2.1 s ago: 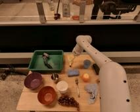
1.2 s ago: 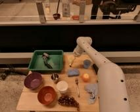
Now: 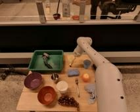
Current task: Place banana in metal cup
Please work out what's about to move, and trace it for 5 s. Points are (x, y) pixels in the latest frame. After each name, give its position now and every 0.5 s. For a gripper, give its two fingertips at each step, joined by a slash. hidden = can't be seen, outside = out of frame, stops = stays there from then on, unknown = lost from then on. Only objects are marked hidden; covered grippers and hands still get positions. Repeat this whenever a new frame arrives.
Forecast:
robot's right gripper: (69, 61)/(77, 56) (69, 61)/(77, 56) (69, 61)/(77, 56) (70, 61)/(77, 56) (70, 61)/(76, 57) (70, 61)/(76, 57) (70, 61)/(77, 57) (71, 59)/(75, 56) (68, 60)/(77, 55) (67, 60)/(76, 55) (66, 62)/(74, 56)

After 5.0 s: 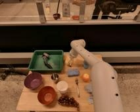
banana: (71, 61) (71, 60) (73, 56) (72, 55) (66, 56) (62, 58) (60, 62) (56, 65) (53, 69) (52, 73) (53, 75)
robot's right gripper: (66, 62)/(74, 56) (68, 61)/(71, 59) (72, 57)/(73, 56) (72, 55)/(72, 55) (66, 56)/(66, 56) (63, 57)/(63, 57) (61, 62)/(61, 61) (57, 65)/(56, 64) (52, 70)/(52, 69) (52, 74)/(51, 73) (53, 77)/(52, 74)

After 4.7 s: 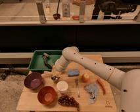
banana: (51, 74) (54, 76) (55, 76) (57, 77) (59, 77) stops
robot's right gripper: (52, 74)/(52, 74) (54, 78)/(52, 72) (56, 82)/(51, 69) (56, 81)/(52, 69) (57, 80)/(53, 67) stops

